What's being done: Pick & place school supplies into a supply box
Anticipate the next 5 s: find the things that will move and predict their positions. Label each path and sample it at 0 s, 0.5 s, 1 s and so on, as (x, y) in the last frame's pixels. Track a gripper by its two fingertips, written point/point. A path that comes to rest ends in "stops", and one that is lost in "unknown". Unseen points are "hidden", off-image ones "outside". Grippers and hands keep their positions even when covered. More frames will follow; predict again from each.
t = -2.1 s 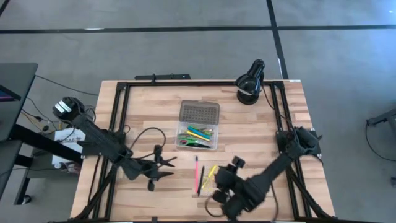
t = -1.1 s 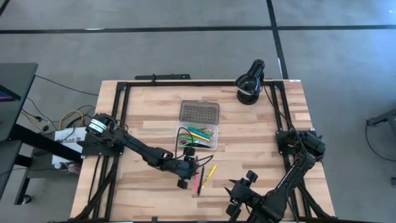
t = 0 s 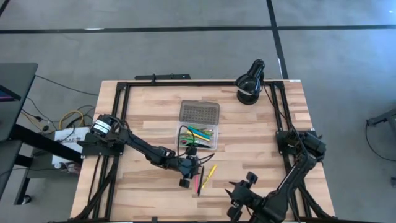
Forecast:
pink pen: (197, 174) (195, 173) (189, 170) (185, 167) (185, 167) (185, 167) (185, 167) (185, 167) (184, 167) (184, 166) (187, 159)
robot's left gripper: (202, 168)/(200, 173) (199, 168)/(198, 174) (193, 168)/(192, 173) (185, 163)/(185, 169) (187, 161)/(187, 167) (188, 162)/(188, 167) (183, 162)/(183, 167) (181, 164)/(180, 165) (182, 163)/(182, 164) (182, 160)/(182, 161) (189, 157)/(189, 157)

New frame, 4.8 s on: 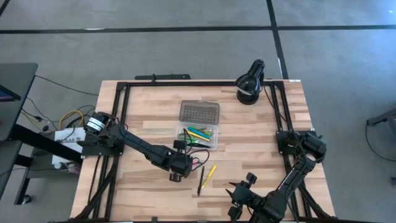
pink pen: (184, 165) (191, 151) (196, 131) (196, 129) stops
robot's left gripper: (185, 160)/(185, 161) (195, 144)/(195, 145) (197, 131)/(197, 132) (197, 130)/(197, 133) (197, 137)/(197, 143) (194, 161)/(193, 166) (180, 167)/(181, 172) (157, 166)/(159, 172) (153, 168)/(155, 173) stops
robot's right gripper: (227, 189)/(229, 183) (226, 189)/(229, 183) (226, 189)/(229, 184) (226, 189)/(229, 184) (224, 189)/(227, 184) (219, 187)/(220, 181) (218, 185)/(218, 180) (209, 186)/(208, 181) (208, 179)/(206, 174) stops

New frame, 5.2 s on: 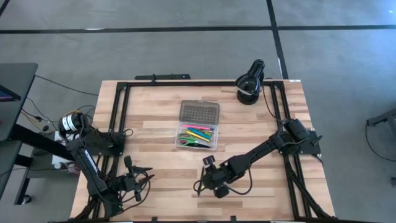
yellow pen: (209, 177) (209, 177) (210, 178) (210, 178) (213, 178) hidden hidden hidden (195, 138) stops
robot's left gripper: (153, 169)/(154, 174) (153, 169)/(154, 174) (153, 169)/(154, 174) (153, 169)/(154, 174) (153, 169)/(154, 174) (153, 169)/(154, 174) (153, 169)/(154, 174) (153, 169)/(154, 174) (153, 169)/(154, 174) (153, 168)/(155, 174) (162, 161)/(165, 167)
robot's right gripper: (207, 181)/(206, 176) (209, 180)/(207, 175) (209, 179)/(208, 175) (211, 179)/(210, 179) (217, 181)/(217, 181) (218, 181)/(218, 181) (217, 174)/(216, 174) (201, 141)/(201, 140) (194, 133)/(194, 131) (194, 135)/(195, 131) (197, 156)/(196, 151)

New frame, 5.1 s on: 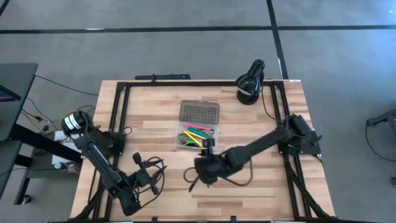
black pen: (197, 179) (197, 179) (197, 179) (197, 179) (195, 179) (193, 178) (192, 178) (191, 177) (189, 177) (187, 177) (184, 178)
robot's left gripper: (163, 160)/(166, 165) (185, 164)/(186, 170) (196, 173)/(195, 178) (201, 176)/(201, 181) (200, 173)/(200, 178) (199, 175)/(199, 180) (197, 173)/(197, 178) (194, 170)/(194, 175) (192, 173)/(193, 178) (184, 175)/(183, 179) (176, 175)/(175, 179)
robot's right gripper: (199, 158)/(198, 154) (211, 173)/(210, 168) (221, 172)/(221, 168) (226, 175)/(227, 170) stops

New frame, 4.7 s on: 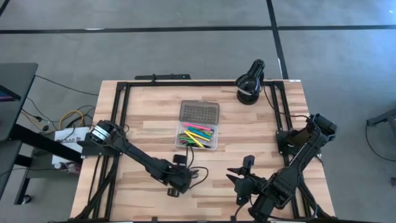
robot's left gripper: (180, 175)/(179, 179) (176, 176)/(175, 178) (179, 174)/(178, 179) (183, 173)/(182, 179) (188, 173)/(187, 180) (188, 172)/(187, 177) (188, 171)/(187, 177) (184, 171)/(183, 175) stops

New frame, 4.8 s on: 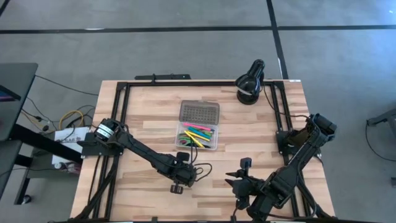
robot's left gripper: (184, 171)/(183, 175) (183, 172)/(183, 174) (183, 171)/(183, 172) (191, 161)/(190, 162) (199, 136)/(199, 137) (200, 128)/(199, 133) (193, 133)/(192, 139) (179, 138)/(178, 145) (164, 140)/(165, 147) (161, 134)/(162, 141) (160, 135)/(162, 142)
robot's right gripper: (226, 179)/(226, 174) (226, 179)/(226, 174) (226, 179)/(226, 174) (226, 179)/(226, 174) (225, 180)/(226, 175) (225, 180)/(226, 175) (218, 173)/(219, 168) (212, 161)/(213, 157) (190, 151)/(190, 146) (186, 121)/(188, 118) (191, 113)/(193, 111)

